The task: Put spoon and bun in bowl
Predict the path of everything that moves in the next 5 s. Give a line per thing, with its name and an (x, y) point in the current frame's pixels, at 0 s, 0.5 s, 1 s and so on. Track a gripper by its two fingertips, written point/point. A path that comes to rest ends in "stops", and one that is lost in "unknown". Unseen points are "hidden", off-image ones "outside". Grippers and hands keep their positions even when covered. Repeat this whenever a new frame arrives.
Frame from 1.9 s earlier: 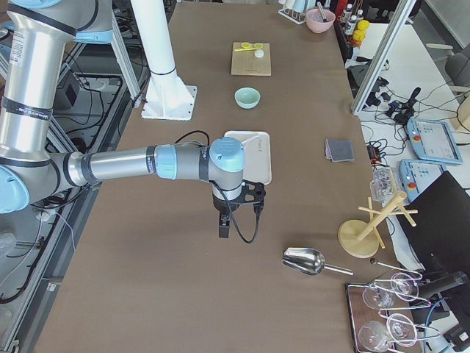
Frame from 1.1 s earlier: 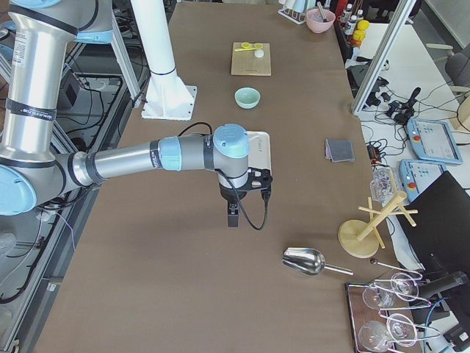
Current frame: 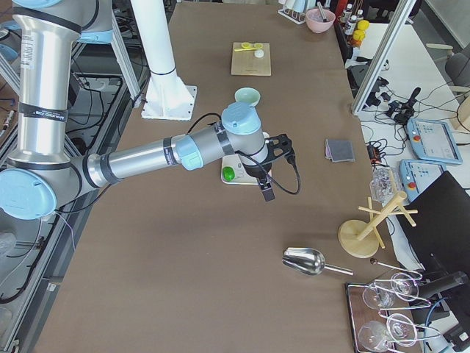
white spoon: hidden hidden (246, 142) (246, 142) (246, 142) (246, 142) (246, 138) (246, 128) (246, 117) (244, 101) (245, 90)
robot's left gripper: outside outside outside/(270, 0) stops
robot's right gripper: (263, 175)/(271, 197) (263, 144)/(272, 162) (246, 129)/(258, 141) (245, 133)/(257, 142) (246, 134)/(257, 143) (245, 137)/(255, 144) (246, 139)/(254, 145) (251, 139)/(251, 139) (246, 113)/(247, 114) (241, 96)/(241, 97) (250, 91)/(249, 92)

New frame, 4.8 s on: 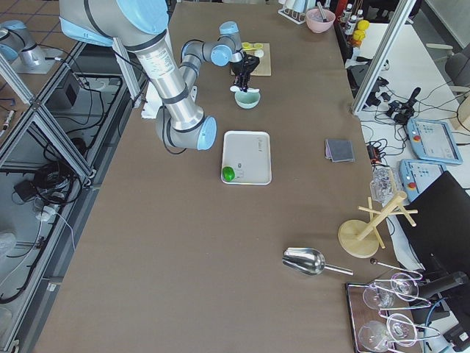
white spoon: (243, 90) (249, 92) (251, 95) (252, 99) (252, 99) hidden hidden hidden (252, 99) stops
robot's left gripper: outside/(268, 2) outside/(268, 3) outside/(267, 3) outside/(268, 4) (273, 7)/(268, 11) (268, 25)/(264, 29) (265, 39)/(260, 45) (264, 47)/(260, 52) (262, 51)/(260, 53) (262, 51)/(262, 51) (265, 54)/(265, 54)
robot's right gripper: (247, 91)/(246, 92) (254, 94)/(253, 94) (253, 96)/(253, 97) (259, 91)/(254, 97) (267, 86)/(261, 97) (274, 96)/(273, 108) (278, 123)/(283, 138) (278, 143)/(286, 161) (277, 150)/(286, 168) (277, 153)/(284, 172) (273, 169)/(282, 188)

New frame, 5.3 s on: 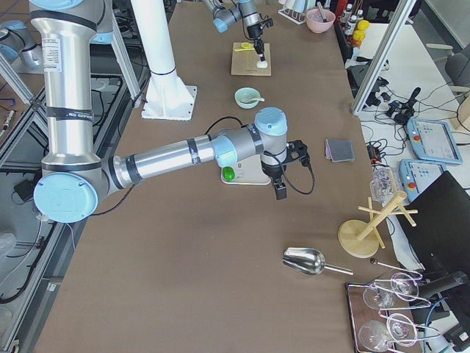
white bun: (262, 64) (255, 78) (249, 88) (247, 92) (245, 96) stops
robot's left gripper: (264, 62)/(264, 63) (254, 81)/(254, 81) (250, 85)/(249, 86) (248, 83)/(244, 86) (264, 59)/(260, 62) (276, 20)/(269, 25) outside outside outside stops
robot's right gripper: (272, 178)/(280, 198) (264, 191)/(273, 212) (260, 197)/(268, 219) (256, 204)/(263, 226) (249, 215)/(255, 238) (247, 219)/(252, 243) stops

